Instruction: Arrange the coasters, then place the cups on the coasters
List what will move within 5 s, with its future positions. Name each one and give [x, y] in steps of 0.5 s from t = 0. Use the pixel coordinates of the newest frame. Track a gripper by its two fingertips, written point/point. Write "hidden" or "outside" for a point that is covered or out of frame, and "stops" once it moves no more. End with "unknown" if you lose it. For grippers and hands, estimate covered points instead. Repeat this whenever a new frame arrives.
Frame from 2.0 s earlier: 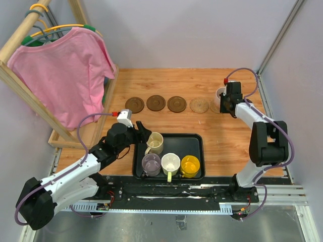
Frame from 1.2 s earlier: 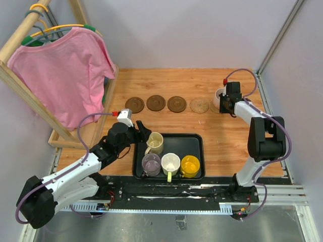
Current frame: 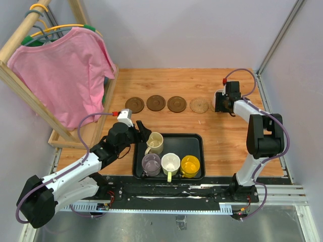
yellow glass mug: [190, 166] [190, 166] [190, 166] [190, 166] [190, 166] [190, 166] [189, 164] [187, 153] [187, 151] stops
robot's left gripper: [139, 131]/[151, 130] [138, 130]/[151, 130] [140, 136]/[155, 139] [142, 139]/[156, 141] stops
robot's right gripper: [217, 109]/[226, 110] [217, 108]/[229, 109] [219, 106]/[234, 108] [200, 130]/[214, 128] [203, 150]/[206, 149] [194, 161]/[198, 159] [195, 157]/[197, 156] [190, 143]/[193, 141] [184, 138]/[197, 129] [183, 144]/[199, 138] [181, 152]/[197, 147]

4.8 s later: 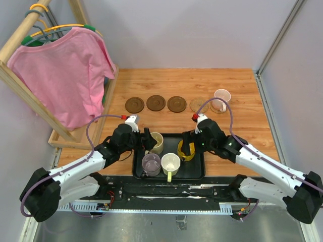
yellow glass mug: [186, 150] [186, 150] [186, 149] [187, 148] [187, 146] [187, 144] [187, 143] [187, 142] [188, 140] [187, 121] [194, 102]
robot's right gripper: [182, 149]/[198, 144] [181, 156]/[196, 150] [181, 160]/[197, 154] [188, 159]/[201, 155] [188, 159]/[197, 156] [189, 156]/[196, 154] [190, 156]/[194, 154] [191, 154]/[193, 154] [192, 153]/[194, 152] [191, 135]/[194, 134] [199, 113]/[201, 113]

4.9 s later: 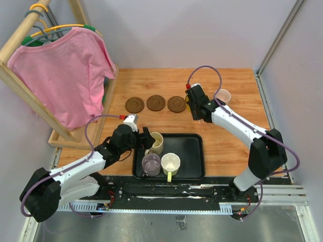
yellow glass mug: [194, 102] [197, 101] [200, 100] stops
robot's right gripper: [197, 115]/[200, 115] [203, 112]/[205, 112] [202, 111]/[204, 111] [202, 111]/[204, 110] [201, 111]/[203, 111] [201, 111]/[203, 111] [200, 111]/[202, 111] [198, 113]/[207, 112] [198, 113]/[208, 112] [197, 112]/[207, 111] [194, 111]/[203, 110]

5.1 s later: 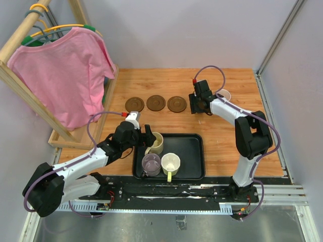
beige ceramic mug: [155, 143] [155, 143] [155, 143] [155, 143] [155, 143] [155, 142] [154, 140] [155, 138] [165, 105] [174, 95] [177, 97]
robot's left gripper: [140, 136]/[155, 137] [140, 136]/[155, 137] [141, 136]/[155, 138] [141, 144]/[155, 147] [142, 147]/[154, 150] [144, 147]/[154, 150] [150, 149]/[153, 150] [151, 147]/[153, 147] [163, 114]/[165, 114] [172, 102]/[174, 103] [173, 106]/[175, 106]
robot's right gripper: [194, 111]/[202, 110] [196, 112]/[207, 111] [202, 108]/[216, 108] [202, 112]/[216, 111] [201, 113]/[215, 112] [200, 114]/[214, 113] [199, 115]/[213, 115] [199, 119]/[213, 119] [204, 123]/[218, 123] [206, 124]/[220, 124] [205, 128]/[219, 127]

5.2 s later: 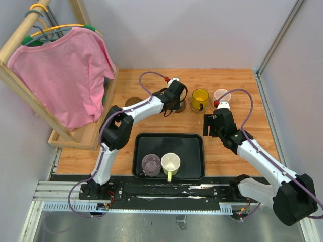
purple glass mug: [151, 166] [151, 166] [151, 166] [151, 166] [151, 166] [151, 166] [151, 166] [151, 166] [151, 165] [152, 162] [152, 157]
robot's left gripper: [175, 106]/[177, 106] [177, 106]/[179, 106] [174, 106]/[183, 106] [168, 103]/[180, 103] [146, 119]/[159, 120] [138, 142]/[151, 144] [137, 161]/[150, 164] [134, 169]/[147, 172] [138, 172]/[149, 174] [141, 172]/[148, 174] [144, 167]/[149, 168]
robot's right gripper: [205, 128]/[219, 127] [205, 128]/[218, 127] [204, 128]/[217, 127] [203, 128]/[216, 127] [198, 132]/[213, 131] [191, 138]/[206, 133] [190, 137]/[205, 132] [190, 139]/[205, 133] [190, 138]/[205, 133] stops

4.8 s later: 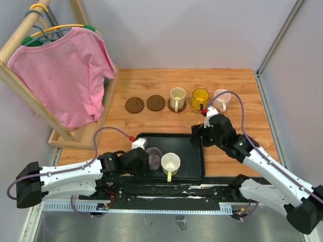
purple glass mug: [152, 159] [151, 154] [151, 152] [152, 150] [152, 146] [154, 140] [154, 123] [148, 101] [155, 96] stops
robot's left gripper: [143, 169]/[150, 170] [143, 163]/[151, 164] [142, 160]/[150, 162] [144, 158]/[150, 159] [148, 155]/[150, 156] [148, 151]/[151, 152] [149, 132]/[152, 132] [146, 108]/[148, 108] [152, 104]/[155, 104] stops

